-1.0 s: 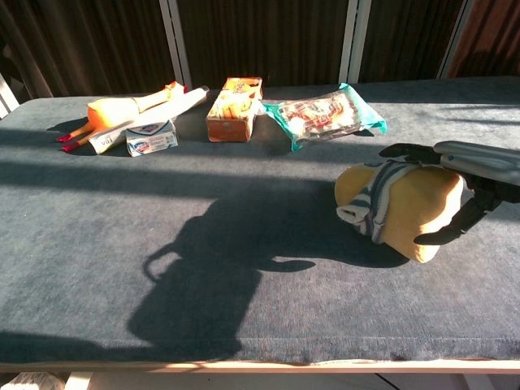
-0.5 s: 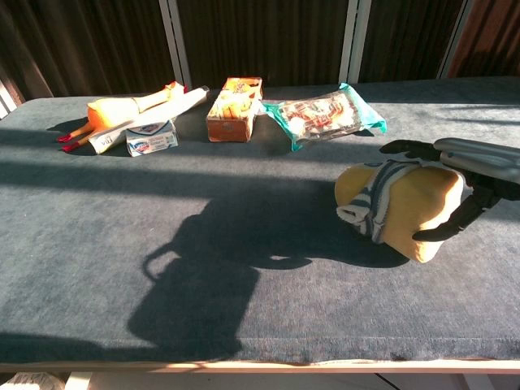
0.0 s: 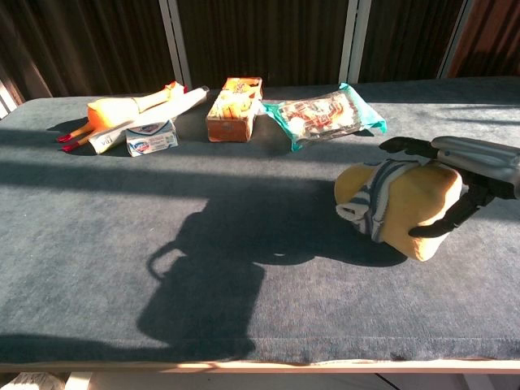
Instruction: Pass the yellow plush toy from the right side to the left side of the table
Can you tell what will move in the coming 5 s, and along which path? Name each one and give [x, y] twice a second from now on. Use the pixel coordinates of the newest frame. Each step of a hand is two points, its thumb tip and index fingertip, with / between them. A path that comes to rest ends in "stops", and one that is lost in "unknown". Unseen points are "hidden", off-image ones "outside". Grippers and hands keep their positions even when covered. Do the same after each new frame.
yellow plush toy with striped scarf: [398, 207] [382, 187] [267, 173] [242, 203] [223, 173] [221, 175] [221, 175] [221, 175] [222, 178] [224, 183] [207, 170]
right robot hand: [409, 232]/[379, 146] [373, 198]/[363, 142] [257, 184]/[249, 130] [230, 217]/[223, 149] [273, 170]/[252, 87] [459, 132]/[453, 22] outside outside outside outside outside
left robot hand: outside outside outside outside outside outside [17, 214]/[58, 119] [131, 195]/[168, 112] [200, 194]/[232, 118] [223, 204]/[248, 140] [214, 188]/[237, 132]

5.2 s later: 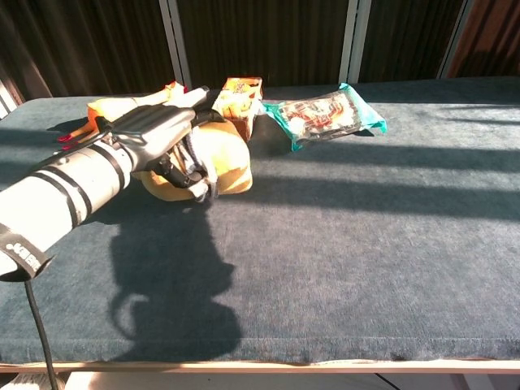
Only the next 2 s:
yellow plush toy with striped scarf: [195, 160] [60, 157] [36, 194] [34, 207] [27, 213]
left robot hand: [202, 175]/[225, 121] [58, 172]/[87, 115] [29, 209]/[53, 142] [36, 219]/[54, 141] outside

